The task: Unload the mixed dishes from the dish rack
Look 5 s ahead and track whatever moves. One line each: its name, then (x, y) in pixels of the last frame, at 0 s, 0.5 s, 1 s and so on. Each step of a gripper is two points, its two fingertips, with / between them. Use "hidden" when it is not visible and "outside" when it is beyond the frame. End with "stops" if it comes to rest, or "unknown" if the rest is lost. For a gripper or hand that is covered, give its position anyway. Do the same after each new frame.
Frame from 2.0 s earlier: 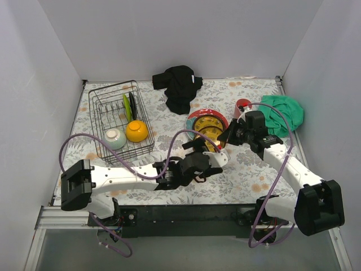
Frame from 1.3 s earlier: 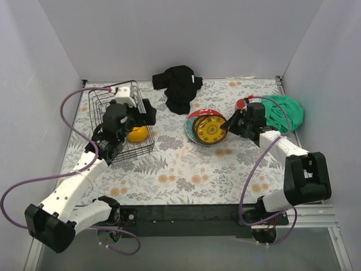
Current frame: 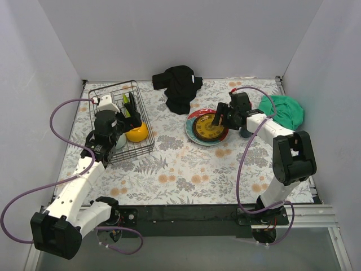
lime green plate: (127, 108) (127, 108) (127, 108) (127, 108) (126, 106) (132, 98) hidden (188, 149) (193, 152) (200, 155) (203, 153)
robot's left gripper: (120, 119)/(139, 113) (121, 121)/(140, 115) (114, 106)/(127, 98) (122, 107)/(127, 103) (126, 104)/(127, 103) (120, 92)/(121, 91) (160, 111)/(162, 111) (186, 153)/(187, 154) (196, 164)/(196, 166) (202, 165)/(203, 166) (205, 165)/(206, 169)
robot's right gripper: (213, 124)/(225, 127) (222, 126)/(236, 127) (221, 133)/(236, 133) (221, 138)/(234, 138) (221, 141)/(234, 141) (220, 141)/(233, 141) (217, 141)/(229, 141) (214, 138)/(225, 141) (210, 140)/(219, 144) (209, 152)/(217, 156) (211, 154)/(211, 154)

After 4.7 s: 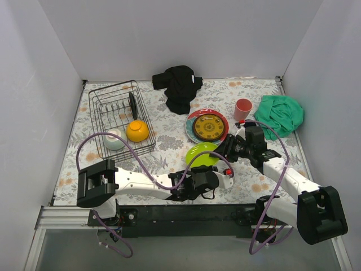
lime green plate: (202, 155) (204, 151) (209, 137) (212, 125) stops
robot's left gripper: (204, 166)/(205, 167) (204, 157)/(209, 172) (190, 141)/(204, 160) (147, 117)/(168, 121) (131, 116)/(152, 113) (131, 116)/(152, 113) (133, 116)/(153, 114) (132, 118)/(151, 113) (129, 101)/(143, 94) (135, 102)/(138, 100) (135, 99)/(136, 99)
robot's right gripper: (210, 154)/(214, 156) (212, 153)/(212, 153) (219, 135)/(219, 135) (222, 124)/(222, 124) (220, 123)/(221, 123) (219, 123)/(225, 127) (221, 122)/(231, 126) (221, 123)/(234, 126) (222, 134)/(234, 136) (221, 141)/(233, 143) (221, 142)/(233, 144)

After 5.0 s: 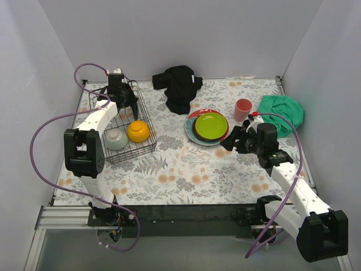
black plate: (134, 106) (131, 95) (165, 116) (184, 139) (194, 151) (202, 153) (207, 146) (211, 134) (214, 124) stops
robot's left gripper: (135, 100)/(136, 99) (133, 88)/(134, 87) (173, 115)/(174, 116) (188, 151)/(189, 152) (199, 163)/(200, 164) (209, 164)/(210, 166) (209, 159)/(212, 170) (189, 132)/(204, 150) (142, 110)/(164, 113) (136, 113)/(159, 114) (137, 113)/(159, 114)
robot's right gripper: (221, 142)/(233, 143) (220, 143)/(232, 144) (220, 142)/(231, 144) (218, 141)/(229, 144) (214, 142)/(223, 146) (211, 154)/(215, 156) (213, 152)/(214, 153) (219, 130)/(220, 131) (220, 123)/(220, 124) (217, 123)/(223, 125) (219, 126)/(229, 129)

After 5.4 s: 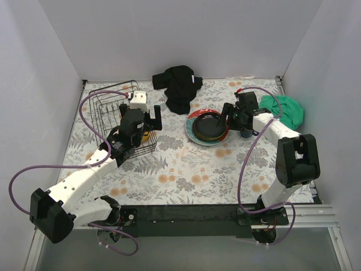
robot's left gripper: (137, 114)/(159, 115) (130, 118)/(151, 117) (116, 127)/(137, 126) (109, 133)/(129, 137) (109, 136)/(126, 144) (111, 135)/(126, 145) (112, 135)/(125, 144) (114, 134)/(125, 142) (112, 131)/(125, 137) (113, 124)/(128, 128) (125, 117)/(141, 116)
robot's right gripper: (217, 125)/(228, 128) (218, 124)/(231, 125) (220, 134)/(234, 134) (218, 139)/(232, 138) (215, 142)/(229, 139) (215, 142)/(229, 139) (215, 142)/(229, 139) (215, 143)/(228, 140) (215, 142)/(228, 140) (212, 143)/(225, 141) (205, 139)/(215, 137)

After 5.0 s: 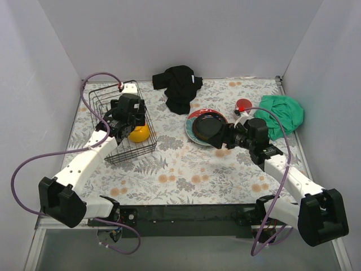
pale green bowl: hidden (150, 118) (173, 124) (185, 130) (194, 138) (203, 146) (216, 155) stops
robot's left gripper: (122, 117)/(138, 117) (145, 115)/(159, 113) (166, 125)/(175, 122) (176, 130)/(184, 127) (174, 131)/(182, 129) (143, 126)/(162, 126) (126, 129)/(148, 130) (126, 132)/(147, 132) (124, 133)/(145, 133) (115, 130)/(135, 126) (114, 129)/(134, 124)
robot's right gripper: (206, 140)/(217, 138) (199, 135)/(206, 135) (191, 131)/(197, 132) (184, 131)/(188, 132) (186, 133)/(186, 133) (203, 144)/(203, 144) (224, 155)/(224, 155) (226, 158)/(228, 158) (222, 148)/(236, 148) (224, 146)/(242, 145) (226, 145)/(244, 144)

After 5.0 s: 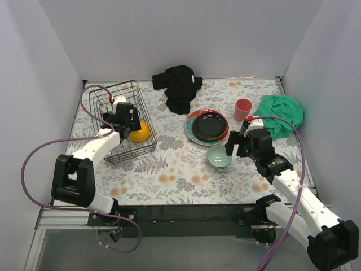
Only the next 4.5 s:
robot's left gripper: (114, 129)/(133, 125) (103, 131)/(122, 127) (109, 128)/(128, 124) (124, 134)/(137, 119) (128, 140)/(136, 123) (131, 140)/(138, 123) (132, 138)/(137, 123) (129, 136)/(133, 125) (128, 139)/(133, 125) (131, 138)/(137, 122)

